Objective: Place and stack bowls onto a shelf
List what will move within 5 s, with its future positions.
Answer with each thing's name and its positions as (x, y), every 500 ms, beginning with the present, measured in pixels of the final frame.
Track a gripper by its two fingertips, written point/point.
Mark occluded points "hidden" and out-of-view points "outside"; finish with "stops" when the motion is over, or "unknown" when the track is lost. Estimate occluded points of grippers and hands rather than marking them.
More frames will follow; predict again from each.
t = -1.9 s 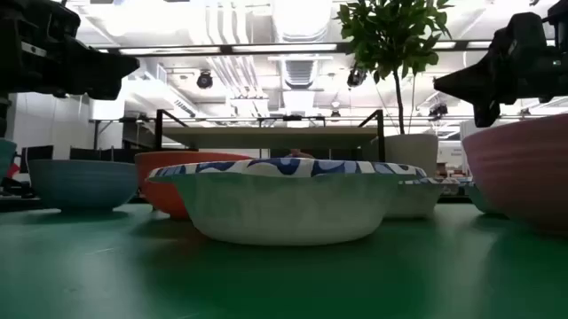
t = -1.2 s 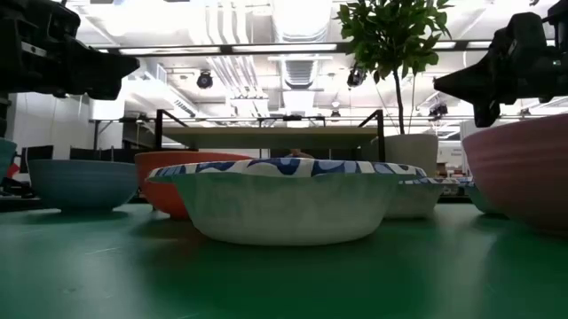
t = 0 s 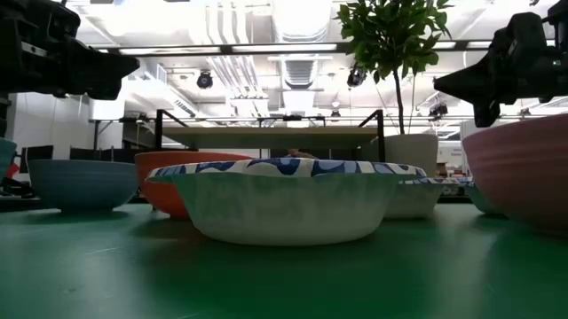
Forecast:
robot's left gripper: (135, 64)/(135, 64) (135, 64)/(135, 64) (134, 53)/(134, 53) (135, 32)/(135, 32) (149, 29)/(149, 29) (152, 65)/(152, 65) (148, 74)/(148, 74) (146, 39)/(146, 39) (143, 44)/(143, 44) stops
robot's right gripper: (432, 100)/(432, 101) (432, 100)/(432, 101) (431, 92)/(431, 93) (435, 53)/(435, 54) (420, 42)/(420, 43) (353, 47)/(353, 48) (304, 64)/(304, 64) (273, 47)/(274, 48) (249, 81)/(249, 82) (219, 82)/(222, 87) (176, 100)/(182, 108)

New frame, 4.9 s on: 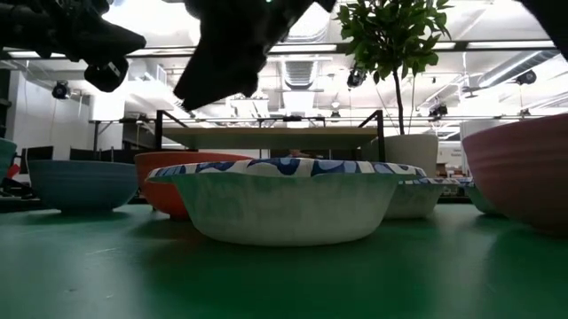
orange bowl: (194, 183) (194, 183) (194, 183) (194, 183) (195, 158) (212, 91) (223, 68) (225, 86) (226, 104) (227, 111) (227, 111)
robot's left gripper: (142, 44)/(142, 44) (142, 44)/(142, 44) (142, 44)/(142, 44) (143, 44)/(143, 44) (142, 44)/(142, 44) (143, 42)/(143, 42) (145, 15)/(145, 15) (145, 15)/(145, 15) (145, 15)/(145, 15) (151, 30)/(151, 30) (154, 30)/(154, 30)
robot's right gripper: (178, 94)/(185, 104) (162, 107)/(163, 108) (186, 120)/(192, 125) (175, 169)/(183, 168) (182, 161)/(182, 161) (208, 40)/(208, 40) (228, 91)/(228, 91) (227, 94)/(229, 94) (224, 81)/(228, 81) (244, 45)/(242, 52) (274, 41)/(270, 52)

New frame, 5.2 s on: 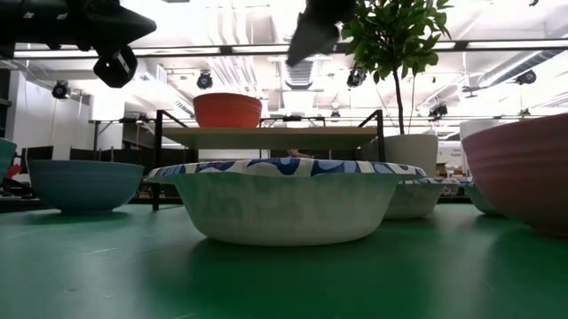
blue-patterned paper bowl: (394, 197) (394, 197) (394, 197) (375, 167) (356, 138) (337, 108) (281, 32) (297, 44) (315, 82) (326, 93) (321, 102)
robot's right gripper: (287, 56)/(286, 65) (343, 115)/(340, 121) (391, 134)/(390, 135) (405, 190)/(390, 186) (391, 189)/(391, 189) (341, 79)/(340, 79) outside (302, 34)/(302, 34) (315, 78)/(315, 78) (325, 92)/(325, 91) (319, 99)/(319, 98)

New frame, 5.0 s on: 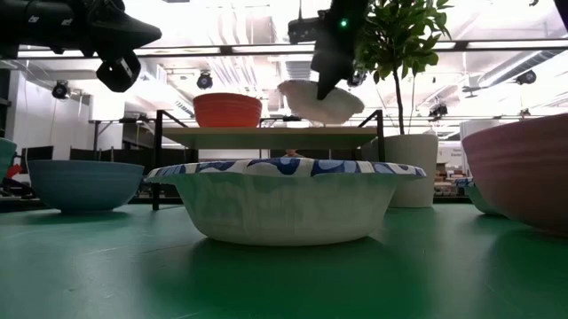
blue-patterned paper bowl: (321, 102) (311, 112) (309, 116) stops
blue bowl: (85, 185) (85, 185) (85, 185) (85, 185) (85, 185) (85, 185) (85, 185) (87, 162) (136, 89) (210, 22) (219, 65)
robot's left gripper: (158, 35)/(158, 35) (158, 35)/(158, 35) (149, 33)/(149, 33) (135, 89)/(135, 89) (90, 133)/(90, 133) (101, 151)/(107, 151) (100, 173)/(103, 175) (94, 168)/(94, 168) (122, 45)/(122, 45) (203, 13)/(203, 13) (216, 55)/(216, 55)
robot's right gripper: (319, 99)/(319, 98) (312, 102)/(314, 97) (314, 85)/(315, 81) (331, 81)/(328, 79) (353, 26)/(351, 28) (366, 22)/(364, 23) stops

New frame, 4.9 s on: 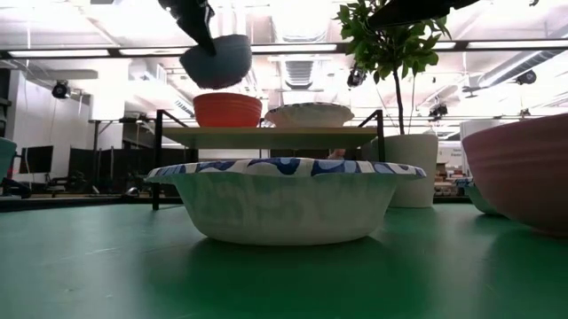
blue bowl: (217, 62) (225, 75) (227, 84) (228, 87) (228, 87) (228, 87) (228, 87) (228, 90) (228, 104) stops
robot's left gripper: (212, 53)/(212, 53) (222, 69)/(222, 69) (224, 76)/(224, 76) (228, 74)/(227, 75) (214, 53)/(215, 52) (219, 17)/(219, 17) (239, 44)/(239, 44) (249, 64)/(249, 64) (245, 76)/(245, 76) (241, 51)/(241, 51) (192, 16)/(192, 16)

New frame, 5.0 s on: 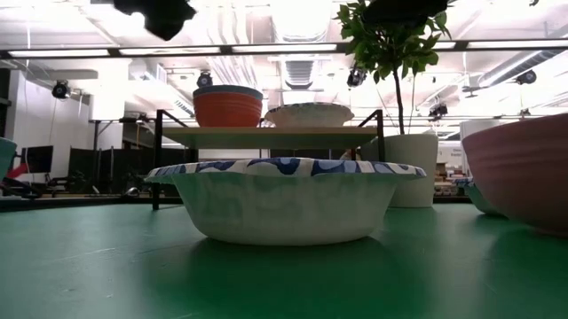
blue-patterned paper bowl: (286, 200) (286, 200) (286, 200) (286, 200) (286, 200) (259, 131) (253, 89) (278, 87) (302, 85) (307, 95) (308, 106)
robot's left gripper: (192, 16)/(192, 16) (131, 21)/(131, 21) (114, 24)/(114, 24) stops
robot's right gripper: (359, 15)/(358, 19) (312, 6)/(313, 12) (290, 77)/(291, 79) (269, 138)/(271, 141) (277, 195)/(278, 193) (274, 173)/(274, 173) (253, 22)/(253, 22) (315, 45)/(316, 45) (332, 73)/(332, 73) (328, 78)/(329, 79) (322, 77)/(330, 79)

